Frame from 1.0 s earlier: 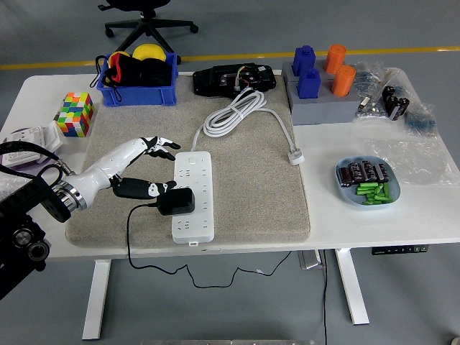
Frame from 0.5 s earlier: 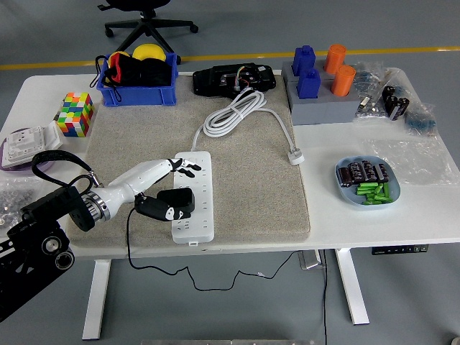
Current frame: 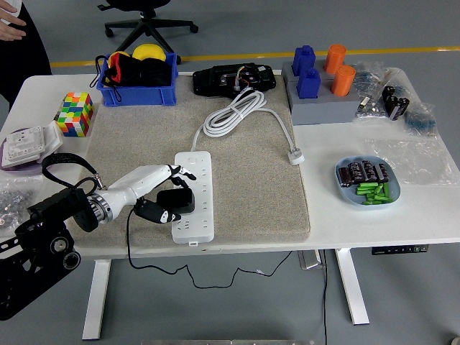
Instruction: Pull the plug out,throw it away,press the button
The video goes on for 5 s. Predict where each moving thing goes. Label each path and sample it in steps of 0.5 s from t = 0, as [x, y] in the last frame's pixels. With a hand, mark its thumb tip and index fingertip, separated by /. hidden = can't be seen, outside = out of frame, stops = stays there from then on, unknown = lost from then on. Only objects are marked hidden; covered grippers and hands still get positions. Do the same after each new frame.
black power adapter plug: [176, 201] [177, 203] [179, 190] [153, 173] [142, 177] [137, 181] stops
white and black robot hand: [180, 217]/[195, 179] [183, 215]/[193, 187] [187, 200]/[194, 174] [161, 184]/[166, 157] [151, 185]/[155, 160] [161, 176]/[167, 139] [181, 170]/[188, 149] [183, 156]/[192, 152] [181, 154]/[192, 155] [183, 158]/[192, 159] [184, 136]/[195, 134]
human hand with bare wrist on the left: [16, 10]/[25, 24] [31, 66]/[19, 88] [28, 76]/[13, 88] [46, 55]/[31, 63] [54, 54]/[38, 62] [58, 55]/[44, 62] [63, 55]/[53, 64] [66, 54]/[56, 64] [68, 54]/[56, 64] [69, 55]/[59, 64] [71, 55]/[60, 66]
human hand with watch and ring on the right: outside [121, 5]/[137, 11] [155, 106]/[188, 114] [182, 148]/[211, 162] [188, 150]/[214, 167] stops

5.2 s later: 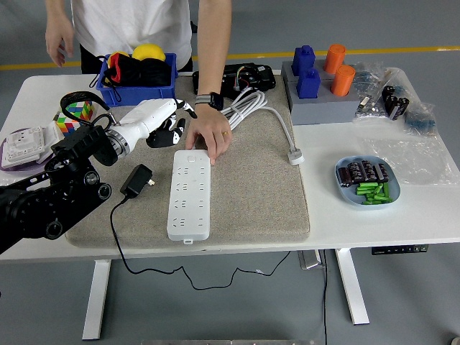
white and black robot hand: [183, 120]/[196, 117] [150, 119]/[155, 101] [106, 123]/[96, 92] [98, 127]/[82, 99] [95, 126]/[80, 98] [101, 129]/[88, 101] [110, 132]/[98, 104] [113, 133]/[103, 105] [116, 134]/[106, 106] [117, 132]/[107, 103] [118, 132]/[109, 104]
human hand with bare wrist on the left: [71, 56]/[60, 66] [61, 46]/[53, 56] outside outside outside outside outside outside outside outside outside
human hand with watch and ring on the right: [188, 149]/[213, 164] [188, 148]/[213, 165] [143, 64]/[167, 63] outside outside outside outside outside outside outside outside

